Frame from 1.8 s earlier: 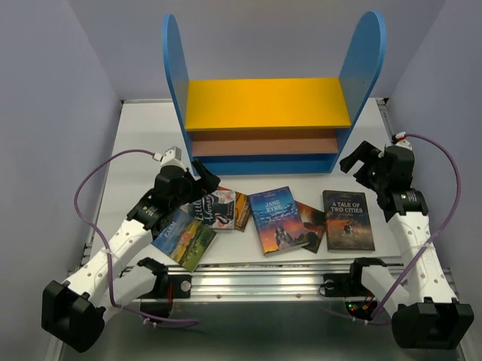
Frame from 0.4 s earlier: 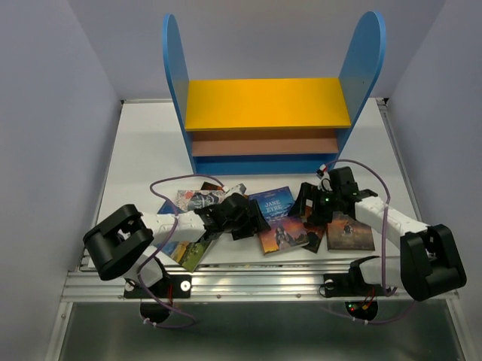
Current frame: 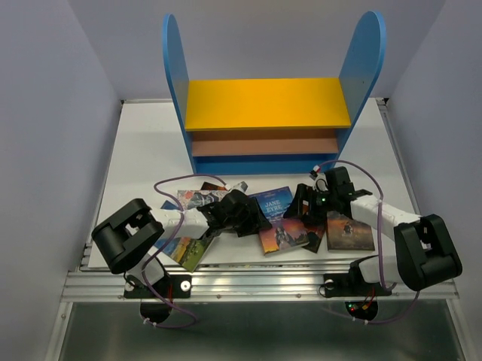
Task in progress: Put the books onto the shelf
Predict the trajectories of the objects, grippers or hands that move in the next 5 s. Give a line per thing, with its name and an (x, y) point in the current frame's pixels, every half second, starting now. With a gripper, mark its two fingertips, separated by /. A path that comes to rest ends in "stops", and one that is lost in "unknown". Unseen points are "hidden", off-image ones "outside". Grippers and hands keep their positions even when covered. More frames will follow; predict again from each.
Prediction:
Jane Eyre book: (278, 220) (275, 219) (272, 220) (271, 220) (266, 214) (256, 183) (258, 122) (258, 74) (249, 83) (241, 92) (236, 98)
robot's left gripper: (258, 230)/(271, 226) (257, 229)/(267, 225) (255, 228)/(265, 224) (266, 222)/(271, 221) (262, 219)/(267, 218) (249, 190)/(255, 189) (261, 97)/(268, 94) (258, 82)/(264, 76) (234, 87)/(240, 78) (232, 108)/(247, 84) (230, 123)/(247, 102)
robot's right gripper: (283, 216)/(297, 221) (284, 218)/(292, 220) (281, 221)/(288, 223) (277, 230)/(282, 232) (273, 224)/(284, 227) (294, 183)/(316, 186) (306, 175)/(330, 180) (300, 169)/(324, 170) (294, 159)/(319, 158) (284, 126)/(309, 126) (283, 99)/(305, 98)

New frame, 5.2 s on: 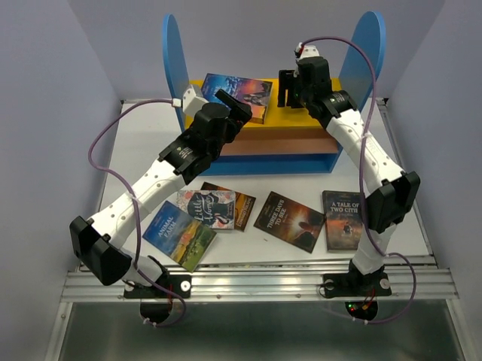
Jane Eyre book: (236, 98) (236, 98) (229, 99) (223, 99) stops
robot's left gripper: (230, 125)/(248, 106) (229, 127)/(250, 111) (222, 127)/(244, 111) (220, 129)/(242, 113) (221, 130)/(244, 116) (224, 132)/(247, 118) (223, 148)/(246, 140) (204, 199)/(225, 189) (186, 207)/(204, 190) (183, 217)/(198, 198) (182, 226)/(196, 206)
robot's right gripper: (282, 96)/(301, 95) (276, 89)/(292, 86) (264, 89)/(277, 83) (258, 87)/(269, 80) (254, 85)/(266, 77) (255, 84)/(269, 75) (267, 76)/(289, 66) (258, 160)/(276, 148) (224, 235)/(238, 224) (213, 241)/(229, 235) (202, 243)/(219, 237)

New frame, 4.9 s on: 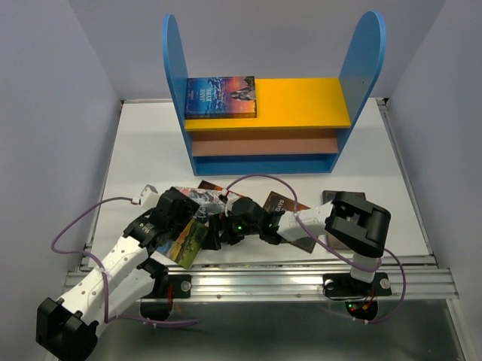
Animal Farm book: (175, 234) (174, 233) (177, 231) (183, 226) (197, 212) (220, 185) (224, 183) (222, 177) (220, 161) (237, 118) (237, 87)
robot's left gripper: (182, 224)/(196, 204) (182, 228)/(194, 207) (183, 228)/(194, 207) (183, 226)/(196, 206) (190, 207)/(205, 190) (204, 201)/(217, 187) (213, 200)/(223, 188) (216, 190)/(219, 186) (215, 177)/(215, 177) (234, 131)/(235, 131) (239, 89)/(240, 88)
robot's right gripper: (202, 244)/(219, 238) (196, 244)/(213, 238) (189, 232)/(208, 230) (199, 229)/(200, 229) (217, 215)/(218, 215) (241, 193)/(242, 193) (243, 193)/(245, 193) (243, 189)/(244, 190) (237, 185)/(256, 188) (283, 171)/(306, 180) (287, 145)/(314, 153)

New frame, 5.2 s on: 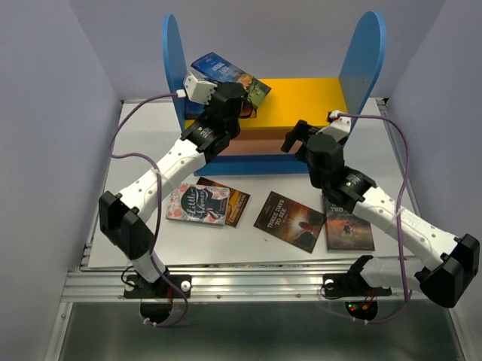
Animal Farm book: (229, 83) (230, 93) (232, 93) (232, 93) (232, 93) (232, 93) (232, 93) (232, 93) (224, 92) stops
blue and yellow bookshelf: (267, 114) (267, 111) (264, 103) stops
robot's left gripper: (237, 86)/(238, 85) (235, 97)/(238, 89) (235, 113)/(242, 95) (237, 112)/(250, 91) (218, 123)/(242, 111) (181, 128)/(208, 116) (180, 123)/(209, 114) (177, 119)/(205, 109) (175, 110)/(203, 100) (170, 103)/(195, 94) (180, 100)/(184, 99)
robot's right gripper: (290, 132)/(317, 141) (287, 115)/(314, 121) (281, 106)/(307, 109) (280, 104)/(307, 105) (277, 84)/(305, 83) (269, 85)/(293, 81) (276, 84)/(301, 79) (269, 87)/(293, 80) (257, 81)/(279, 73) (254, 83)/(276, 74) (262, 86)/(287, 79)

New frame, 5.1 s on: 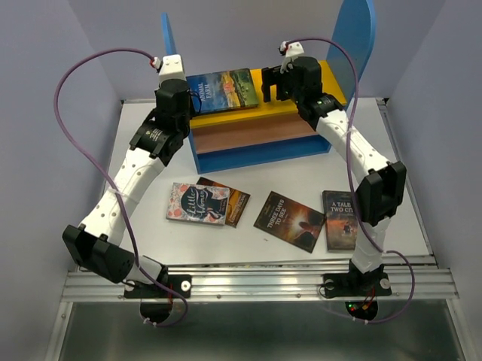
Jane Eyre book: (218, 92) (213, 96) (209, 97) stops
Animal Farm book: (221, 92) (215, 95) (210, 96) stops
blue and yellow bookshelf: (263, 104) (258, 110) (256, 112) stops
robot's left gripper: (179, 100)/(184, 99) (171, 101)/(175, 101) (165, 101)/(170, 101) (163, 101)/(168, 101) (163, 101)/(168, 101) (146, 110)/(174, 104) (175, 202)/(192, 188) (184, 225)/(195, 205) (183, 226)/(192, 204) (185, 219)/(192, 198) (192, 211)/(194, 206)
robot's right gripper: (264, 87)/(289, 80) (260, 99)/(283, 88) (244, 119)/(261, 102) (237, 116)/(253, 101) (230, 116)/(246, 100) (245, 118)/(266, 103) (233, 202)/(248, 180) (216, 200)/(232, 183) (206, 198)/(221, 183) (207, 206)/(218, 197) (207, 208)/(216, 201)

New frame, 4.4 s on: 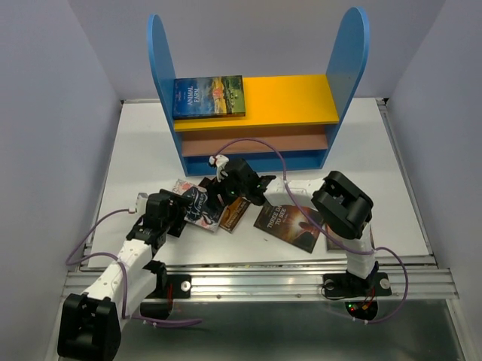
floral Little Women book: (196, 205) (194, 204) (190, 192) (184, 164) (216, 137) (225, 104) (209, 93) (209, 96) stops
robot's left gripper: (185, 220)/(192, 199) (191, 215)/(195, 202) (190, 213)/(192, 208) (176, 176)/(179, 173) (200, 151)/(204, 151) (233, 107)/(239, 104) (215, 95)/(217, 89) (214, 105)/(219, 84) (218, 113)/(227, 88) (220, 119)/(232, 95) (217, 121)/(229, 98)
robot's right gripper: (207, 205)/(218, 196) (207, 207)/(216, 201) (207, 210)/(219, 202) (223, 190)/(243, 176) (256, 174)/(281, 167) (269, 167)/(296, 163) (276, 150)/(304, 150) (266, 137)/(294, 135) (251, 128)/(277, 121) (234, 124)/(252, 114) (231, 118)/(241, 111)

